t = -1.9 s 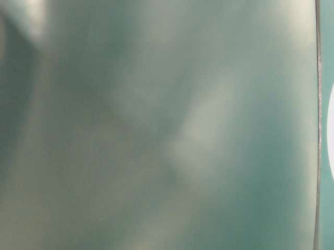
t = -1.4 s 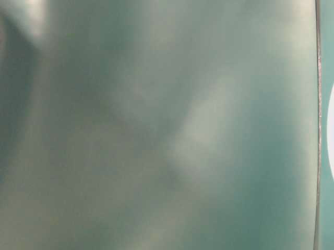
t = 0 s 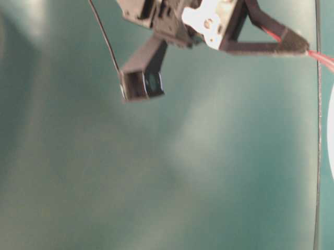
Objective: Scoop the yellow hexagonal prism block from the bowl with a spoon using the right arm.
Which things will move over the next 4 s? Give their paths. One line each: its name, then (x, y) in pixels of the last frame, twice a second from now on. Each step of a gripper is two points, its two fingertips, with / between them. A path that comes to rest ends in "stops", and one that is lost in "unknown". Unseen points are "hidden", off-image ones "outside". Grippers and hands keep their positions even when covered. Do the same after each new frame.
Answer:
red plastic spoon: (319, 57) (328, 60) (329, 68) (329, 93) (331, 116) (321, 136) (283, 138) (231, 126) (199, 119)
yellow hexagonal block: hidden hidden hidden hidden hidden (329, 189) (293, 176) (233, 155) (197, 142)
black robot gripper: (307, 52)/(308, 47) (325, 58)/(327, 52) (333, 71)/(333, 66) (333, 98)/(333, 93) (332, 118)/(333, 113) (307, 125)/(310, 120) (262, 116)/(267, 110) (213, 97)/(220, 93) (184, 85)/(192, 82)

